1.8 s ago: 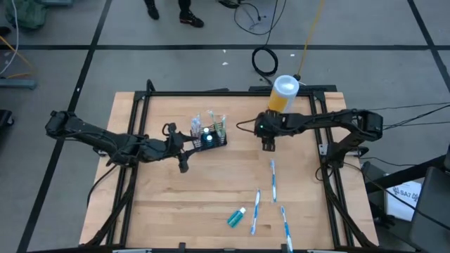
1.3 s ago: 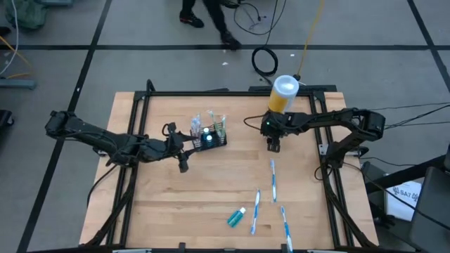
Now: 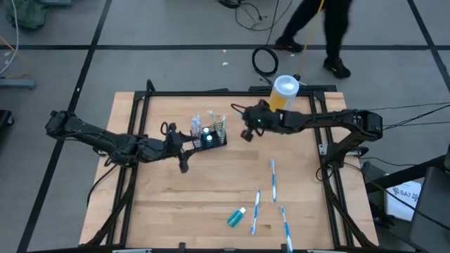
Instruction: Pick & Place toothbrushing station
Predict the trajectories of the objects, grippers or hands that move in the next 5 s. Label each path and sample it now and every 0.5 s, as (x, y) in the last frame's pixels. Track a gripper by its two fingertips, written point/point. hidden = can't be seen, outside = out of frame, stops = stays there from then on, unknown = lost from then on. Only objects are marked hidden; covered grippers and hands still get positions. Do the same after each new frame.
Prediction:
blue and white toothbrush: hidden (233, 100) (231, 104) (228, 109) (224, 114) (222, 118) (221, 121) stops
robot's right gripper: (243, 118)/(243, 117) (230, 95)/(230, 95) (231, 99)/(231, 99) (227, 101)/(227, 101) (223, 108)/(223, 108) (221, 112)/(221, 112) (220, 117)/(222, 114) (223, 106)/(226, 101) (217, 102)/(221, 97) (218, 107)/(222, 102) (224, 110)/(227, 105)

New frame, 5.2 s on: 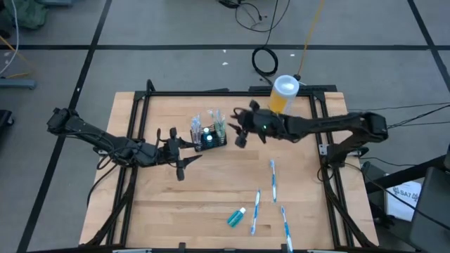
blue and white toothbrush: (274, 181) (274, 181) (274, 181) (274, 180) (272, 176) (254, 165) (242, 144) (226, 130) (218, 125) stops
robot's right gripper: (228, 123)/(230, 117) (240, 163)/(242, 157) (266, 171)/(270, 167) (270, 171)/(274, 169) (271, 169)/(274, 167) (252, 164)/(252, 163) (239, 141)/(239, 141) (225, 130)/(225, 130) (218, 123)/(218, 122) stops

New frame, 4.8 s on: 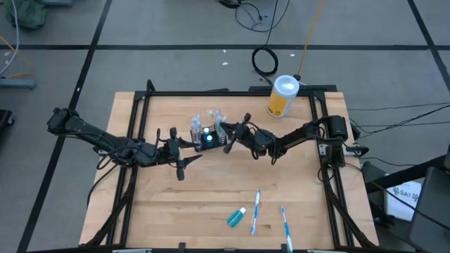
robot's left gripper: (200, 145)/(202, 155) (200, 145)/(202, 155) (200, 145)/(202, 155) (200, 145)/(202, 155) (200, 145)/(202, 155) (200, 146)/(202, 155) (201, 151)/(203, 160) (203, 154)/(204, 163) (207, 157)/(208, 166) stops
robot's right gripper: (219, 123)/(219, 122) (219, 126)/(219, 126) (220, 128)/(220, 128) (218, 130)/(221, 126) (217, 137)/(220, 130) (228, 159)/(231, 151) (243, 193)/(244, 186) (257, 213)/(255, 205) (262, 216)/(258, 208) (255, 215)/(250, 209) (254, 214)/(254, 214)

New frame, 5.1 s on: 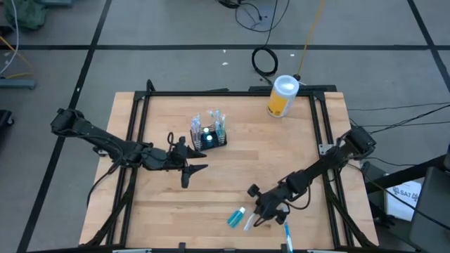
blue and white toothbrush: (253, 214) (234, 183) (219, 156) (219, 155) (219, 155) (220, 154) (219, 152) (208, 145) (186, 139) (184, 130) (185, 125)
robot's left gripper: (207, 156)/(208, 165) (207, 156)/(208, 166) (213, 155)/(213, 166) (218, 151)/(218, 162) (219, 147)/(219, 157) (219, 148)/(219, 153) (219, 150)/(219, 151) (217, 143)/(217, 144) (186, 134)/(187, 135) (170, 118)/(170, 118) (183, 120)/(184, 120)
robot's right gripper: (255, 214)/(254, 214) (241, 181)/(241, 181) (227, 156)/(227, 156) (224, 155)/(224, 155) (224, 155)/(224, 155) (224, 155)/(224, 155) (224, 150)/(225, 148) (225, 149)/(228, 141) (226, 150)/(228, 142) (226, 150)/(228, 142) (226, 145)/(229, 137)

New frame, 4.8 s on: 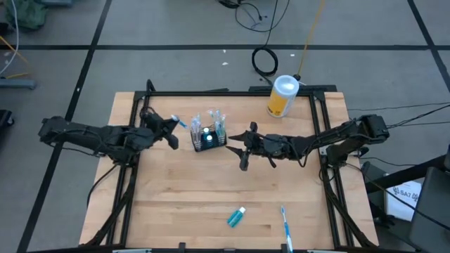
blue and white toothbrush: (183, 124) (189, 127) (194, 129) stops
robot's left gripper: (179, 119)/(179, 119) (188, 122)/(188, 122) (192, 125)/(193, 125) (192, 123)/(195, 126) (189, 123)/(193, 128) (190, 134)/(192, 141) (206, 157)/(207, 165) stops
robot's right gripper: (226, 146)/(229, 138) (226, 145)/(229, 137) (226, 145)/(229, 137) (226, 145)/(229, 137) (226, 145)/(229, 138) (228, 147)/(230, 139) (234, 183)/(232, 175) (242, 216)/(237, 207) (245, 217)/(240, 207) (243, 218)/(239, 211) (242, 215)/(239, 211)

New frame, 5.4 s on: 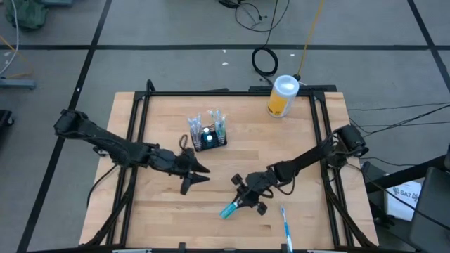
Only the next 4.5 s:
small teal mouthwash bottle: (229, 209) (225, 198) (223, 190) (221, 187) (220, 185) (222, 177) (222, 163) (221, 158) stops
robot's left gripper: (210, 171)/(209, 179) (217, 182)/(217, 191) (218, 186)/(219, 196) (219, 189)/(219, 194) (220, 189)/(220, 192) (224, 181)/(224, 184) (224, 161)/(224, 165) stops
robot's right gripper: (236, 209)/(233, 205) (232, 195)/(229, 191) (229, 188)/(227, 185) (226, 184)/(224, 179) (226, 185)/(224, 179) (237, 176)/(237, 168) (231, 165)/(231, 156) (222, 166)/(221, 154) (221, 164)/(221, 155) (221, 161)/(221, 157)

